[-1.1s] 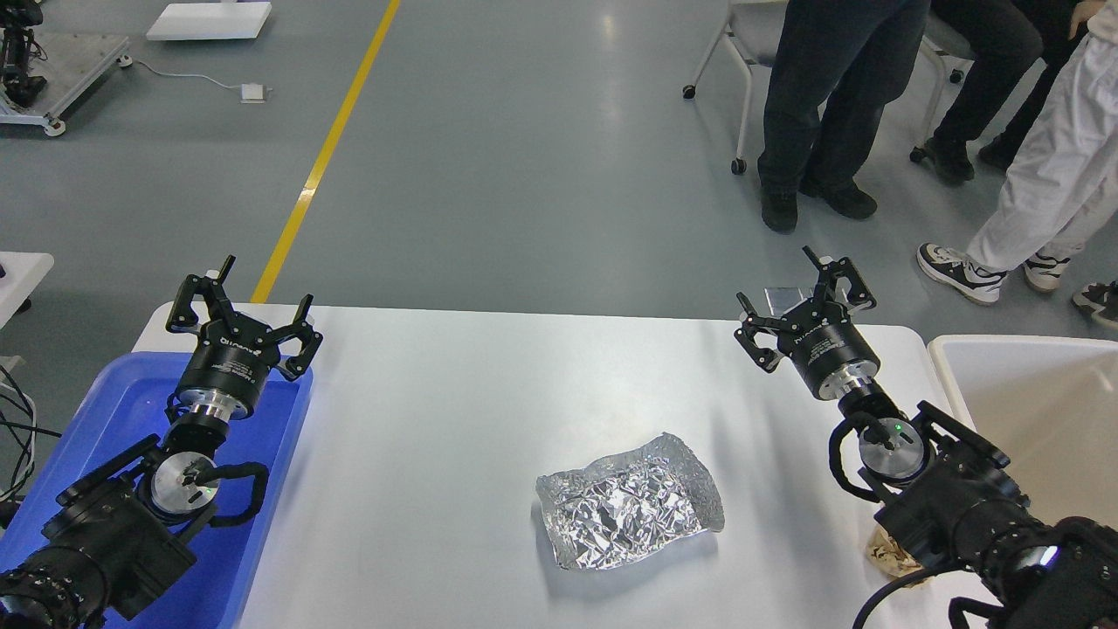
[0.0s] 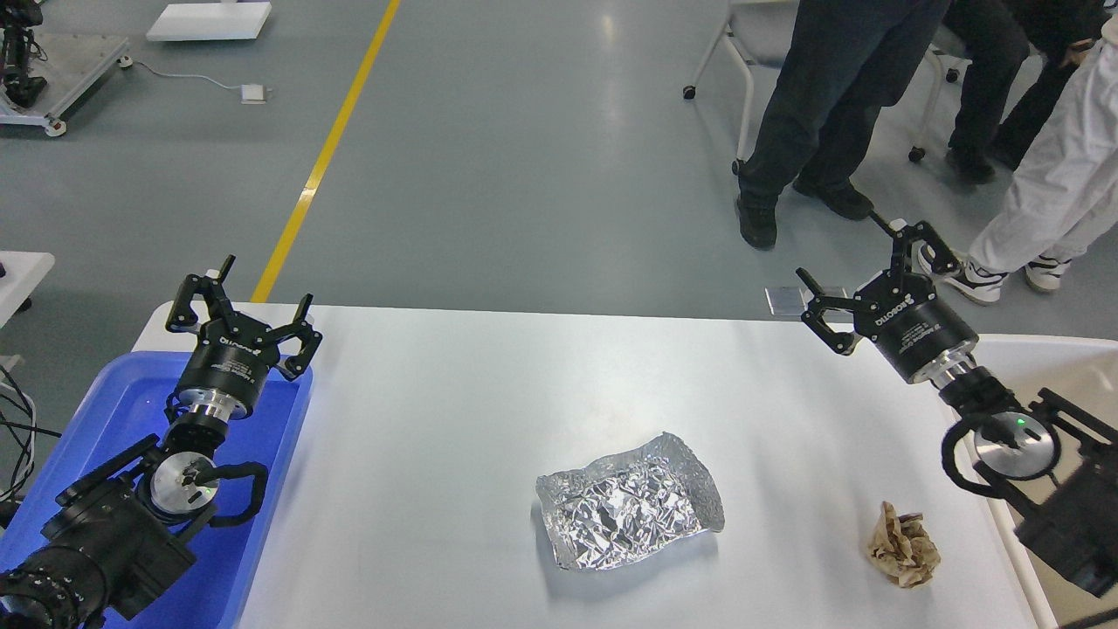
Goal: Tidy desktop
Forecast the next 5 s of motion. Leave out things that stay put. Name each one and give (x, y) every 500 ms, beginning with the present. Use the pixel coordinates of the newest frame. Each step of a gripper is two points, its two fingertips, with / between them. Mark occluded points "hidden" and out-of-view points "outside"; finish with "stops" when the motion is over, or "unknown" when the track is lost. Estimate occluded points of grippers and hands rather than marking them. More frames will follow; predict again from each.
crumpled aluminum foil tray: (629, 503) (629, 503) (629, 503) (629, 503) (629, 503) (629, 503) (629, 503) (629, 503) (663, 463) (699, 420) (815, 389)
robot's right gripper: (878, 210)/(811, 262) (816, 243)/(787, 311) (699, 381)/(728, 397) (665, 445)/(704, 440) (672, 462)/(714, 452) (675, 460)/(710, 455) (679, 472)/(709, 469) (699, 481)/(699, 481) (707, 471)/(707, 471) (755, 402)/(755, 402) (848, 327)/(848, 327)

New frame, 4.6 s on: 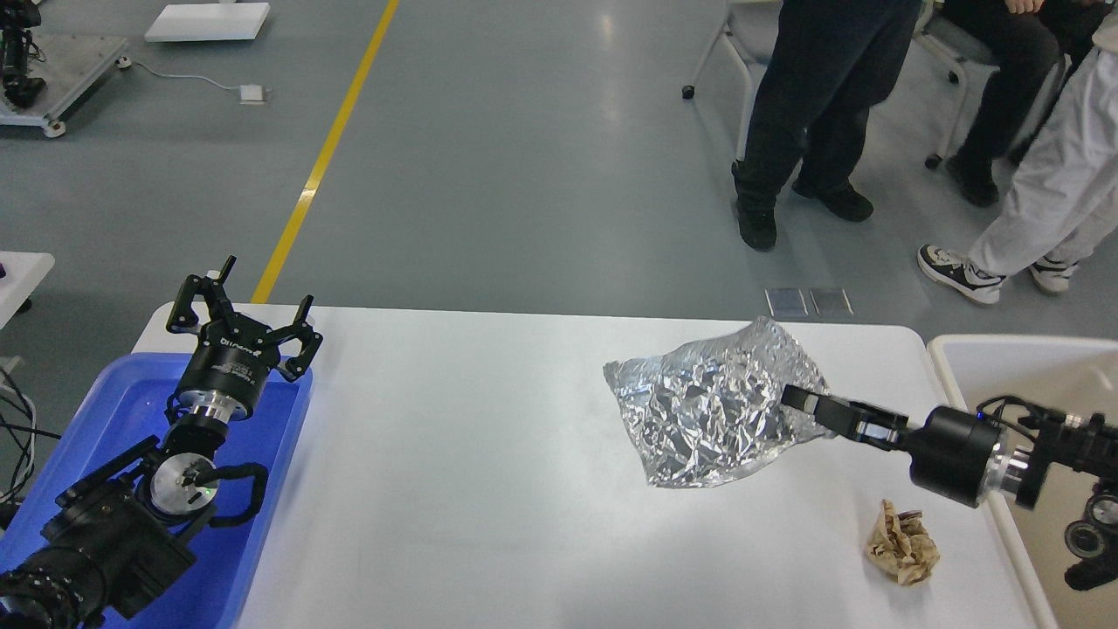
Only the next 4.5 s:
crumpled aluminum foil tray: (716, 405) (849, 384) (982, 362) (1078, 366) (1111, 409) (1116, 440) (1105, 449) (1038, 484) hidden hidden
robot's right gripper: (780, 378)/(780, 378) (883, 325)/(883, 325) (1065, 343)/(1065, 343) outside outside outside outside outside outside (1055, 159)/(971, 209)

